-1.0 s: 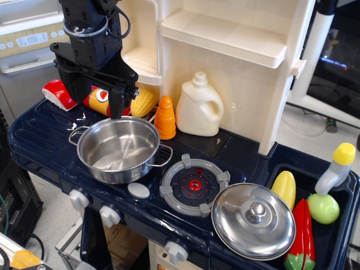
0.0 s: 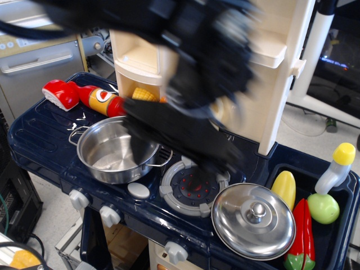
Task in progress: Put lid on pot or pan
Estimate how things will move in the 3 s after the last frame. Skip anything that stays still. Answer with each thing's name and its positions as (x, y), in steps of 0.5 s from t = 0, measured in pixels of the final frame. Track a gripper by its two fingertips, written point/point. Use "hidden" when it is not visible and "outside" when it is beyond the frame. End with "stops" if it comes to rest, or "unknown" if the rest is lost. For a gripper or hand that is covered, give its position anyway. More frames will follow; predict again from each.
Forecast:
silver pot lid: (254, 221) (254, 221) (253, 220) (251, 215) (250, 210) (206, 166) (133, 123)
black robot gripper: (138, 163)/(193, 189) (195, 196)/(242, 223) (224, 211)/(271, 238) (233, 210)/(264, 228) (241, 208)/(257, 218) (198, 164)/(214, 173) (124, 120)/(138, 125)

